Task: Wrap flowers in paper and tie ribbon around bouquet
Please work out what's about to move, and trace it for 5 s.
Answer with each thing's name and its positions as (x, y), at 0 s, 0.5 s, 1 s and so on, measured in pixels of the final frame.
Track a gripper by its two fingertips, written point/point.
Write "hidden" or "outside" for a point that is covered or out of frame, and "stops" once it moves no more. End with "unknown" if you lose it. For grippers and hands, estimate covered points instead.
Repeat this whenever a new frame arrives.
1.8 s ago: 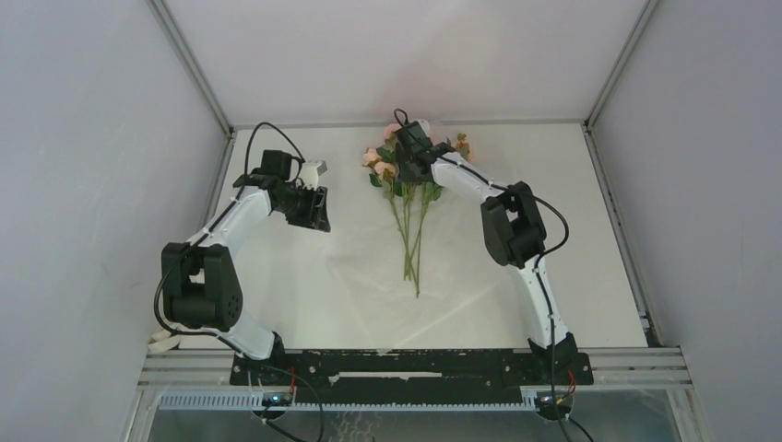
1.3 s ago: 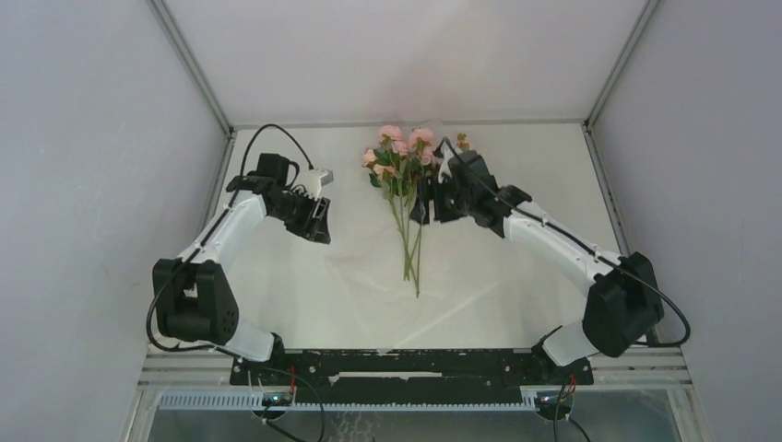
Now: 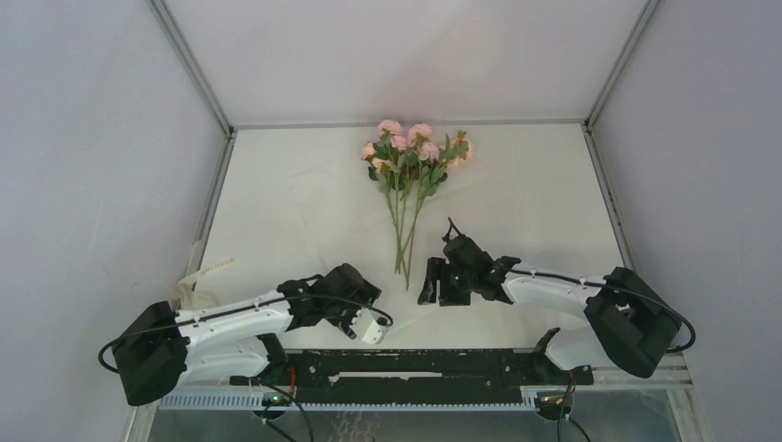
bunch of pink flowers: (411, 186) (411, 187) (415, 192) (414, 190) (414, 189) (414, 189) (414, 189) (414, 194) (413, 201) stops
robot's left gripper: (362, 280)/(347, 306) (364, 293)/(364, 293) (390, 291)/(390, 291) (383, 287)/(383, 287) (381, 286)/(381, 286) (355, 269)/(363, 292) (328, 268)/(335, 295) (337, 272)/(333, 309) (372, 276)/(371, 311) (367, 273)/(370, 288) (374, 287)/(376, 299)
robot's right gripper: (421, 300)/(441, 302) (430, 294)/(450, 294) (429, 270)/(448, 270) (426, 287)/(442, 278) (421, 297)/(438, 286) (428, 286)/(428, 286) (429, 287)/(429, 287) (420, 311)/(420, 311) stops

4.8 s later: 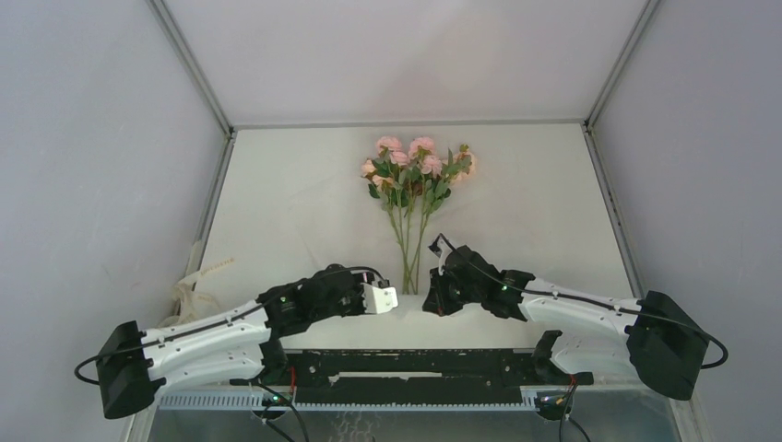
robot's left gripper: (367, 280)/(370, 295) (377, 302)/(377, 302) (372, 311)/(372, 311) (370, 315)/(370, 315) (367, 310)/(367, 310) (367, 302)/(367, 302) (367, 300)/(367, 300) (349, 268)/(357, 296) (324, 283)/(328, 294) (388, 285)/(390, 291) (386, 273)/(389, 276)
robot's right gripper: (425, 307)/(425, 307) (427, 308)/(428, 308) (411, 283)/(413, 282) (377, 311)/(377, 311) (392, 295)/(394, 293) (420, 318)/(435, 307) (417, 314)/(417, 314) (423, 305)/(423, 305) (427, 298)/(427, 298) (431, 295)/(431, 295) (440, 294)/(443, 294)

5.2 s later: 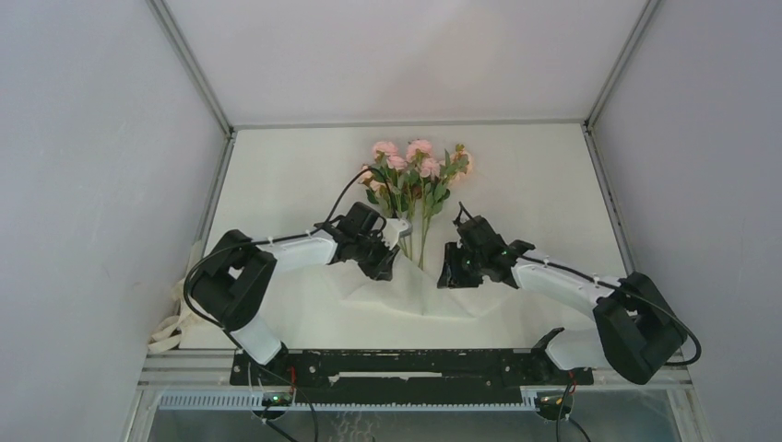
robot's left gripper: (389, 275)/(391, 278) (388, 276)/(390, 279) (385, 298)/(385, 302) (360, 302)/(360, 306) (373, 292)/(373, 298) (381, 272)/(385, 281) (382, 283)/(391, 303) (383, 284)/(391, 303) (384, 271)/(394, 292) (394, 284)/(398, 297) (389, 278)/(394, 289)
robot's right gripper: (439, 285)/(449, 285) (414, 295)/(414, 295) (417, 298)/(417, 298) (419, 300)/(419, 300) (419, 299)/(419, 299) (420, 297)/(420, 297) (429, 298)/(429, 298) (436, 287)/(437, 287) (425, 293)/(443, 289) (426, 288)/(443, 284) (429, 277)/(445, 275)

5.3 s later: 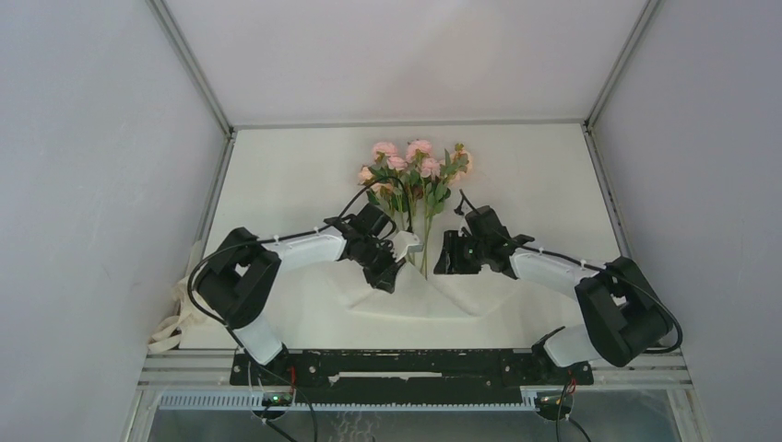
robot's left gripper: (393, 291)/(393, 291) (407, 267)/(407, 267) (402, 269)/(402, 269) (393, 256)/(396, 260) (401, 293)/(401, 294) (367, 297)/(367, 298) (331, 308)/(331, 308) (405, 273)/(408, 281) (412, 274)/(416, 281) stops
robot's right gripper: (436, 270)/(448, 270) (442, 265)/(452, 267) (435, 267)/(442, 266) (436, 298)/(436, 298) (435, 298)/(435, 298) (435, 298)/(435, 298) (435, 298)/(435, 298) (437, 297)/(437, 297) (445, 296)/(450, 297) (460, 300)/(479, 314) (464, 304)/(473, 312)

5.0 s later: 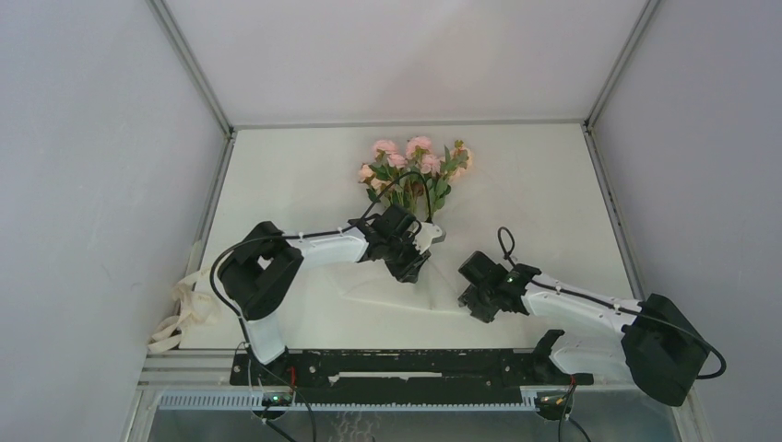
bunch of pink flowers: (415, 201) (415, 200) (415, 198) (410, 197) (405, 198) (404, 198) (404, 198) (404, 198) (402, 199) stops
translucent white wrapping paper: (417, 227) (418, 225) (419, 223) (400, 222) (379, 225) (375, 226) (375, 226) (374, 226) (373, 227) stops
robot's left gripper: (412, 274)/(416, 280) (411, 279)/(415, 287) (433, 274)/(437, 280) (428, 267)/(432, 271) (394, 219)/(404, 227) (389, 208)/(406, 224) (412, 228)/(431, 248) (409, 215)/(419, 224) (390, 217)/(390, 217) (378, 232)/(378, 232) (378, 233)/(378, 233)
robot's right gripper: (464, 304)/(474, 312) (468, 305)/(468, 305) (462, 288)/(462, 288) (429, 280)/(429, 280) (418, 285)/(418, 285) (414, 284)/(414, 284) (414, 284)/(414, 284) (414, 284)/(414, 284) (409, 290)/(416, 278) (392, 308)/(403, 290) (385, 292)/(386, 291)

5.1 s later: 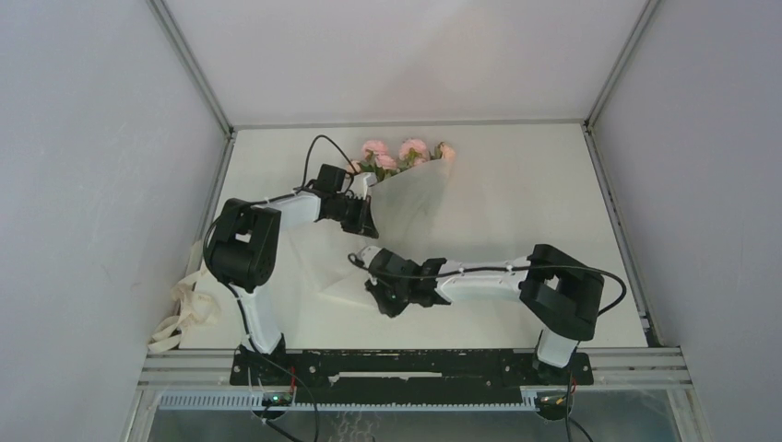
robot's left gripper: (378, 235)/(378, 235) (377, 237)/(377, 237) (373, 236)/(373, 236) (383, 237)/(383, 237) (387, 240)/(387, 240) (383, 238)/(383, 238) (381, 237)/(381, 237) (369, 233)/(377, 233) (288, 239)/(310, 229) (309, 255)/(327, 240) (325, 274)/(333, 264)
robot's right gripper: (383, 308)/(384, 306) (405, 270)/(428, 264) (414, 232)/(427, 238) (432, 228)/(432, 228) (443, 218)/(449, 219) (428, 272)/(428, 272) (408, 283)/(408, 283) (393, 298)/(393, 298) stops

